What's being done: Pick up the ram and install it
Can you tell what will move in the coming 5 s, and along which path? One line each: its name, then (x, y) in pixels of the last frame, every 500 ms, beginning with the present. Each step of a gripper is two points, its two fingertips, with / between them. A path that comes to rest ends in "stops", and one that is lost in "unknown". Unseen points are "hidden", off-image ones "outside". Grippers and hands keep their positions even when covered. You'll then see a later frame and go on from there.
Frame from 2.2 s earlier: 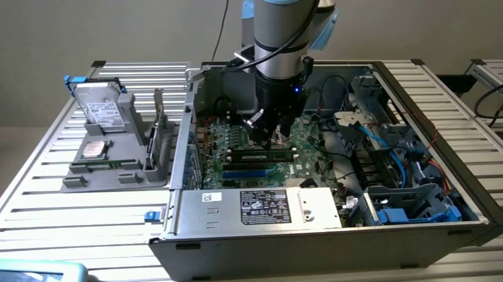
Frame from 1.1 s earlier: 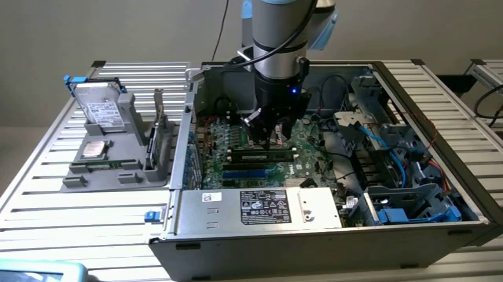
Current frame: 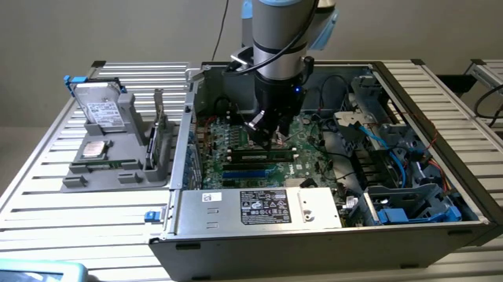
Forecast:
gripper: (283, 134)/(267, 148) (281, 134)/(267, 149) (280, 133)/(268, 149) (278, 133)/(268, 149) (276, 132)/(268, 150) (275, 132)/(269, 150) (273, 132)/(269, 150) (271, 132)/(269, 150) stops

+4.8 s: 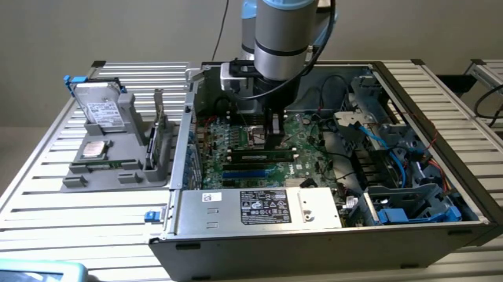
gripper: (268, 130)/(269, 147) (267, 132)/(268, 141) (268, 135)/(268, 138) (268, 136)/(268, 137) (268, 137)/(268, 137) (268, 137)/(268, 137) (273, 137)/(273, 137) (276, 138)/(276, 138) (277, 140)/(277, 140) (276, 142)/(276, 143) (276, 144)/(276, 144)

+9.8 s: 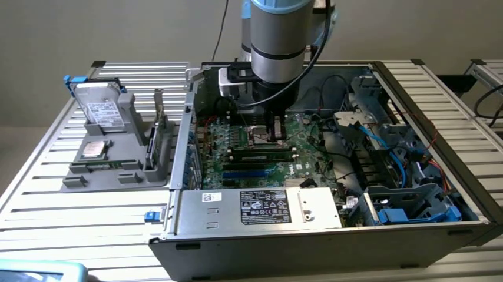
gripper: (272, 140)/(272, 140) (261, 141)/(261, 141) (251, 143)/(251, 143) (250, 145)/(250, 146) (249, 147)/(249, 147) (251, 148)/(251, 148) (251, 151)/(251, 151) stops

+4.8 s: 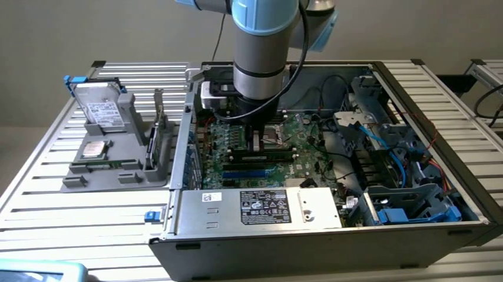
gripper: (251, 153)/(251, 154) (251, 154)/(251, 154) (251, 154)/(251, 155) (251, 152)/(251, 153) (250, 148)/(250, 148) (250, 142)/(250, 142) (250, 135)/(250, 135) (250, 128)/(250, 128) (251, 125)/(251, 125) stops

